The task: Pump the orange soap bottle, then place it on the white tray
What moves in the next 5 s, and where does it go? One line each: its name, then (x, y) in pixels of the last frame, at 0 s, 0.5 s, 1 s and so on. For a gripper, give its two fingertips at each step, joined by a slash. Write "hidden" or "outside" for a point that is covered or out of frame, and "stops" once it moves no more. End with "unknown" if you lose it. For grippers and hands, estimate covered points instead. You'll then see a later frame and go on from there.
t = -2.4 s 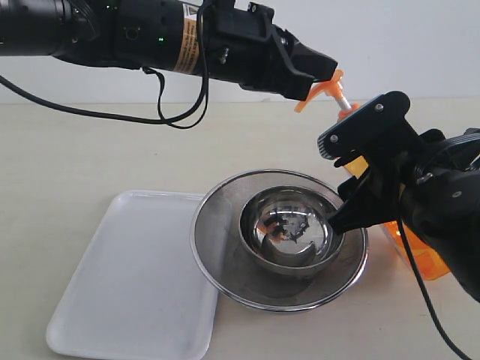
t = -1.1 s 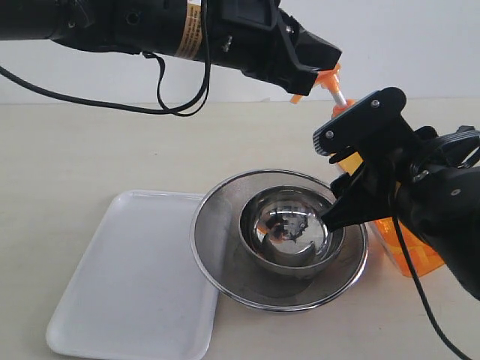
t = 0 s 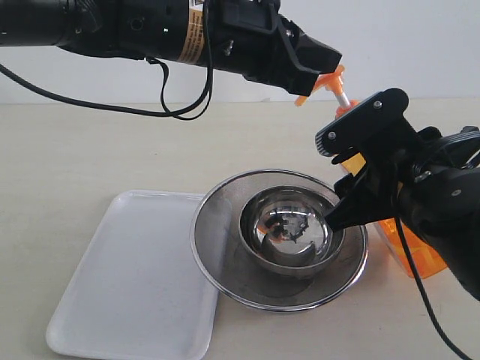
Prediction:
orange soap pump bottle: (390, 191) (392, 193) (394, 194) (394, 194) (391, 192) (386, 179) (379, 132) (346, 89) (213, 102) (106, 136) (105, 177)
robot's left gripper: (307, 64)/(309, 66) (306, 75)/(308, 76) (305, 74)/(308, 76) (305, 74)/(308, 76) (307, 55)/(309, 57) outside outside (12, 43)/(15, 44) outside outside outside
robot's right gripper: (336, 182)/(384, 152) (340, 183)/(388, 152) (340, 183)/(388, 152) (340, 183)/(388, 152) (336, 183)/(384, 152) (344, 174)/(393, 145) (366, 134)/(423, 102) (295, 61)/(352, 26) (122, 19)/outside (40, 138)/(91, 97) (43, 177)/(91, 135)

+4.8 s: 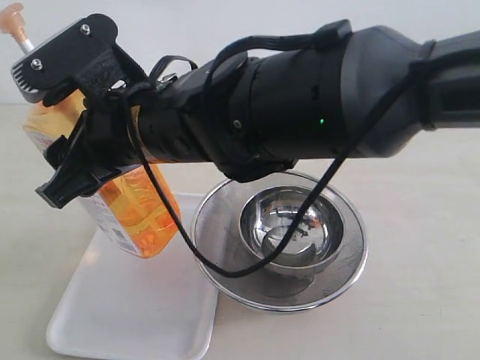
orange soap pump bottle: (101, 165) (108, 185) (112, 194) (113, 195) (115, 196) (115, 196) (115, 196) (115, 196) (116, 196) (118, 195) (112, 193)
robot's left gripper: outside outside outside outside outside outside outside outside (10, 166)/(14, 166) (38, 167)/(41, 168) (39, 161)/(42, 161)
robot's right gripper: (38, 159)/(88, 117) (46, 183)/(93, 141) (50, 195)/(96, 153) (50, 189)/(103, 145) (35, 156)/(94, 113) (79, 158)/(141, 111) (180, 128)/(180, 128) (165, 134)/(165, 134) (154, 146)/(154, 146) (143, 156)/(143, 156) (130, 169)/(130, 169)

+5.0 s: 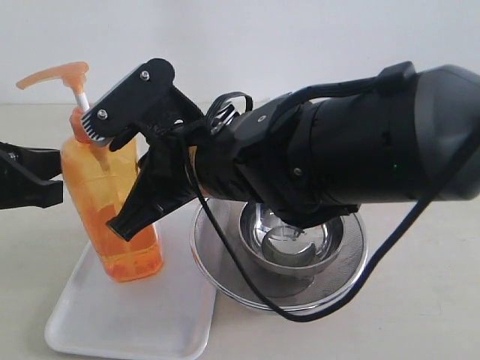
robot's left gripper: (39, 160)/(43, 161) (18, 142)/(22, 142) outside outside stops
robot's right gripper: (130, 169)/(130, 169) (147, 146)/(147, 146) (232, 138)/(232, 138) (284, 80)/(284, 80) (283, 82)/(283, 82) (283, 83)/(283, 83) outside outside outside outside outside

